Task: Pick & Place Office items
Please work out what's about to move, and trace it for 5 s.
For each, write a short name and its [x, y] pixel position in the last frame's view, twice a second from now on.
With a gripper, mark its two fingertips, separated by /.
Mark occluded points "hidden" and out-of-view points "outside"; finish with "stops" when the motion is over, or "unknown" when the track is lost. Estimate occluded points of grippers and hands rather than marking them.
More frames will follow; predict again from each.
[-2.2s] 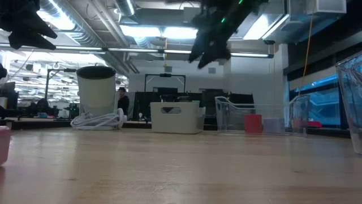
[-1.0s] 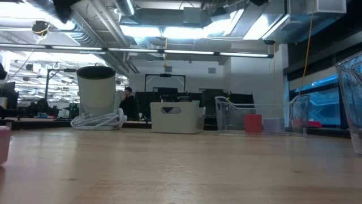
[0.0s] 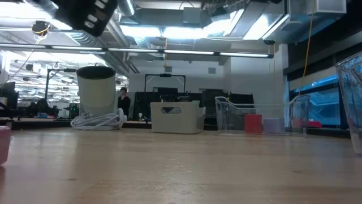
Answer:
red USB charger block: [2, 146] [2, 146] [2, 146] hidden [127, 41] [181, 8] [177, 9] [200, 46] [224, 82] [232, 98] [231, 98]
robot's left gripper: [64, 1]/outside outside outside [13, 148]/outside [111, 82]/[80, 84] outside [190, 4]/outside [225, 54]/[229, 52] [239, 94]/[243, 94] [238, 98]/[242, 99] [239, 97]/[244, 97]
robot's right gripper: outside outside outside outside outside outside outside/[257, 4] outside/[255, 8] [256, 2]/[257, 14] stops

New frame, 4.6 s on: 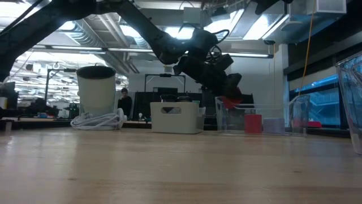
red USB charger block: [231, 98] [231, 98] [236, 121] [239, 127] stops
robot's left gripper: [239, 97]/[243, 97] [239, 97]/[244, 97] [238, 97]/[244, 97] [234, 76]/[241, 73] [137, 55]/[126, 42] outside outside outside outside outside outside
robot's right gripper: [257, 3]/[257, 14] [257, 3]/[257, 14] [257, 3]/[257, 14] [259, 5]/[259, 16] [259, 5]/[259, 16] [257, 3]/[259, 16] [255, 2]/[260, 16] [253, 1]/[261, 17] [251, 1]/[261, 17] [249, 3]/[259, 19] [249, 3]/[259, 18]

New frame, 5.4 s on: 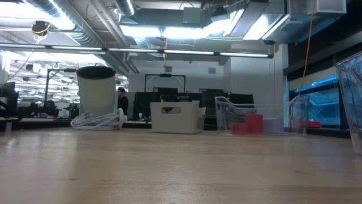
red charger with prongs: hidden hidden hidden hidden hidden hidden hidden [251, 9] [264, 36] [279, 75] [282, 101]
robot's right gripper: outside outside outside outside outside outside outside outside [262, 32]/[261, 33] [279, 75]/[280, 74] [278, 101]/[283, 100]

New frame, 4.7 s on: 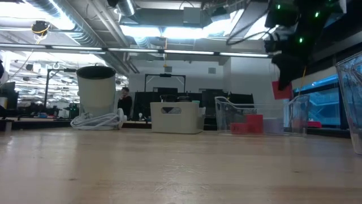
red charger with prongs: [282, 90] [280, 105] [276, 109] [275, 110] [274, 112] [276, 121] [278, 125] stops
robot's left gripper: outside outside outside outside outside outside outside [96, 0]/outside [85, 16]/outside [83, 27]/[84, 11] [83, 27]/[84, 12]
robot's right gripper: [279, 88]/[282, 87] [276, 104]/[282, 103] [269, 110]/[275, 109] [271, 111]/[277, 110] [268, 112]/[275, 112] [267, 112]/[275, 112] [261, 92]/[268, 96] [267, 67]/[272, 73] [275, 71]/[280, 78] [272, 70]/[275, 79] [269, 73]/[271, 81]

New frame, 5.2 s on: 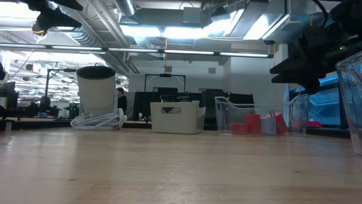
robot's left gripper: [83, 27]/[84, 12] [83, 27]/[84, 12] [84, 33]/[87, 21] [95, 41]/[94, 25] [97, 59]/[97, 45] [100, 58]/[100, 46] [100, 58]/[100, 46] [99, 60]/[102, 49] [97, 63]/[103, 54] stops
robot's right gripper: [269, 72]/[271, 81] [272, 72]/[273, 80] [274, 84]/[279, 91] [277, 85]/[277, 91] [277, 85]/[277, 91] [277, 85]/[277, 91] [277, 85]/[277, 91] [279, 54]/[278, 64] [278, 51]/[278, 61] stops

